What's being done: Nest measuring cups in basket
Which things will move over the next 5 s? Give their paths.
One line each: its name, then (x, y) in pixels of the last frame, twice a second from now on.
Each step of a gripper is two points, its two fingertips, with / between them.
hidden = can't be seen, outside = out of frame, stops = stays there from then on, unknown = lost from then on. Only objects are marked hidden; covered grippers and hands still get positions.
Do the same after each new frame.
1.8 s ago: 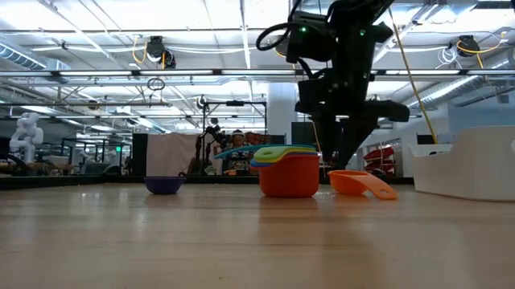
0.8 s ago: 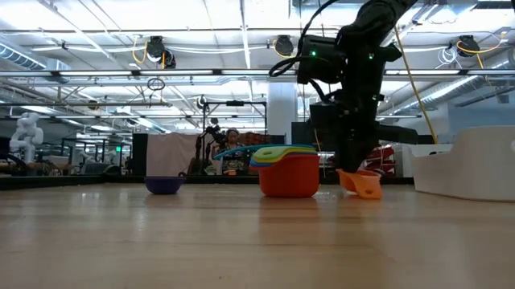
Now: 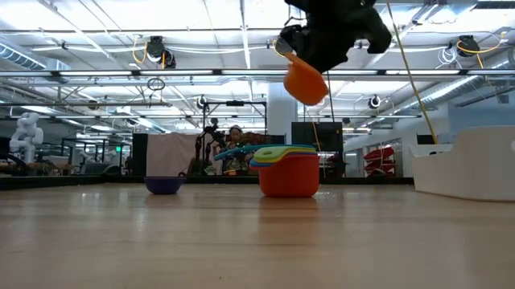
orange measuring cup: (305, 81) (283, 120) (286, 122) (281, 135) (275, 141) (277, 150) stops
robot's left gripper: outside outside outside outside outside outside (210, 41)/(211, 40) (145, 112)/(142, 112) (140, 165)/(136, 167) (140, 169)/(129, 172) (163, 164)/(141, 174)
robot's right gripper: (288, 88)/(288, 88) (280, 123)/(280, 123) (288, 129)/(288, 129) (285, 143)/(285, 143) (285, 142)/(285, 143) (274, 129)/(274, 131) (289, 99)/(286, 102) (306, 56)/(303, 60) (342, 18)/(335, 28) (365, 47)/(357, 55) (361, 44)/(354, 53)

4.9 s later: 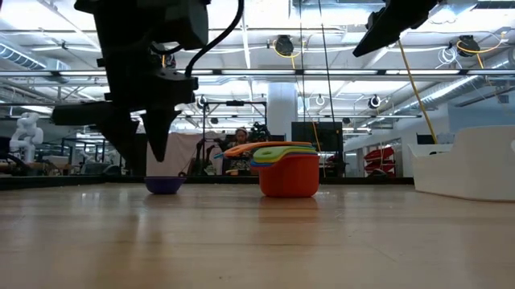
purple measuring cup: (165, 185) (165, 185) (168, 181) (170, 177) (185, 168) (211, 144) (230, 124) (242, 112) (254, 100) (260, 100) (261, 110)
robot's left gripper: (161, 164)/(138, 174) (152, 182)/(132, 191) (156, 187)/(145, 194) (169, 189)/(169, 190) (207, 163)/(207, 163) (221, 154)/(221, 153) (260, 66)/(260, 66) (256, 69)/(256, 68) (261, 85)/(262, 85) (283, 81)/(283, 80) (283, 78)/(283, 78)
robot's right gripper: (362, 45)/(354, 53) (360, 42)/(353, 51) (358, 40)/(351, 49) (353, 34)/(347, 44) (353, 34)/(347, 44) (355, 52)/(349, 61) (350, 65)/(343, 71) (348, 62)/(341, 68) (357, 74)/(349, 78) (386, 63)/(375, 69) (397, 47)/(390, 53)

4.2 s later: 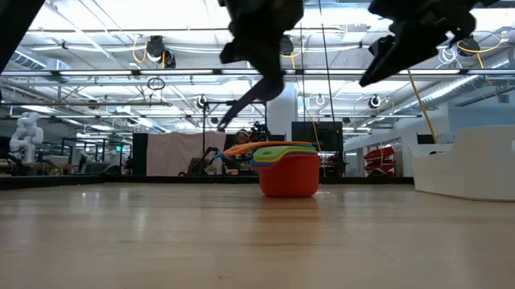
purple measuring cup: (259, 95) (260, 104) (262, 113) (264, 119) (272, 133) (278, 144) stops
robot's left gripper: (277, 85)/(278, 85) (283, 78)/(284, 78) (283, 96)/(284, 95) (285, 111)/(287, 110) (296, 107)/(300, 105) (293, 109)/(303, 103) (271, 119)/(276, 121) (248, 155)/(250, 157) (244, 169)/(245, 169) (231, 167)/(233, 165) (250, 156)/(253, 152)
robot's right gripper: (368, 79)/(359, 83) (391, 51)/(382, 57) (398, 45)/(391, 51) (399, 47)/(392, 53) (400, 46)/(393, 53) (400, 46)/(393, 53) (405, 46)/(397, 54) (410, 50)/(402, 60) (406, 51)/(398, 60) (399, 47)/(391, 56) (399, 47)/(391, 56)

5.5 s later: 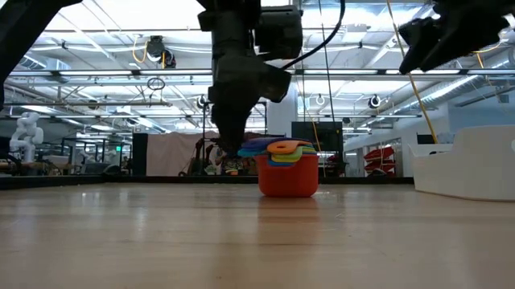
robot's left gripper: (236, 158)/(238, 155) (226, 159)/(227, 157) (227, 158)/(227, 158) (232, 157)/(233, 157) (243, 156)/(245, 156) (243, 156)/(244, 156) (249, 155)/(252, 155) (239, 157)/(242, 157) (240, 157)/(243, 157) (240, 156)/(242, 153) (248, 154)/(250, 149)
robot's right gripper: (421, 67)/(403, 70) (399, 90)/(374, 83) (373, 67)/(373, 67) (364, 138)/(364, 138) (339, 171)/(339, 171) (308, 184)/(308, 184) (289, 170)/(289, 170) (283, 166)/(283, 166) (275, 157)/(275, 157) (281, 162)/(281, 162) (266, 146)/(266, 146)

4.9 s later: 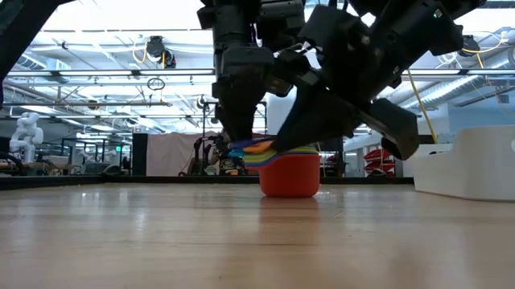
robot's left gripper: (245, 155)/(247, 150) (244, 155)/(246, 151) (245, 105)/(248, 99) (252, 94)/(257, 88) (256, 93)/(263, 87) (276, 88)/(283, 82) (260, 123)/(268, 119) (266, 117)/(287, 104) (324, 76)/(355, 32) (290, 103)/(313, 85) (272, 111)/(293, 98)
robot's right gripper: (269, 149)/(269, 149) (276, 155)/(276, 155) (280, 84)/(280, 84) (351, 34)/(347, 31) (410, 38)/(410, 38) (432, 22)/(432, 22) (447, 25)/(447, 25) (449, 42)/(449, 42) (451, 44)/(451, 44) stops

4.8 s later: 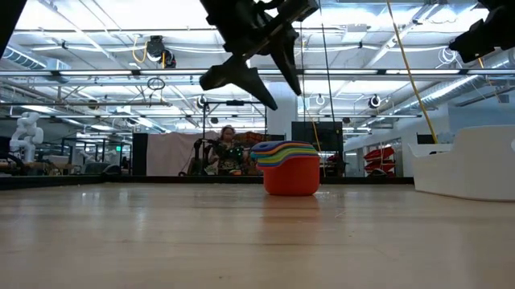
orange measuring cup: (282, 150) (282, 150) (282, 150) (282, 150) (282, 150) (282, 150) (283, 151) (284, 151) (284, 151) (285, 151) (295, 150)
purple measuring cup: (280, 146) (280, 146) (280, 146) (280, 146) (280, 146) (280, 146) (283, 147) (286, 147) (286, 147) (287, 147) (294, 147)
teal measuring cup: (283, 154) (283, 154) (283, 154) (283, 154) (283, 154) (283, 154) (284, 154) (285, 154) (286, 154) (286, 154) (296, 154)
green measuring cup: (286, 159) (286, 159) (286, 159) (286, 159) (286, 159) (286, 159) (288, 159) (289, 159) (290, 159) (290, 159) (299, 159)
yellow measuring cup: (288, 163) (288, 163) (288, 163) (288, 163) (288, 163) (288, 163) (290, 163) (291, 163) (291, 163) (292, 163) (300, 163)
blue measuring cup: (289, 167) (289, 167) (289, 167) (289, 167) (289, 167) (289, 167) (290, 167) (292, 167) (292, 167) (293, 167) (301, 167)
red measuring cup: (291, 176) (291, 176) (291, 176) (291, 176) (291, 176) (291, 176) (292, 175) (295, 175) (295, 175) (296, 175) (304, 174)
robot's left gripper: (280, 108)/(301, 93) (267, 105)/(289, 91) (276, 105)/(299, 97) (265, 112)/(287, 108) (266, 129)/(289, 125) (260, 130)/(297, 126) (264, 147)/(309, 143) (251, 148)/(292, 148) (255, 155)/(293, 157) (256, 165)/(290, 170) (265, 167)/(281, 168)

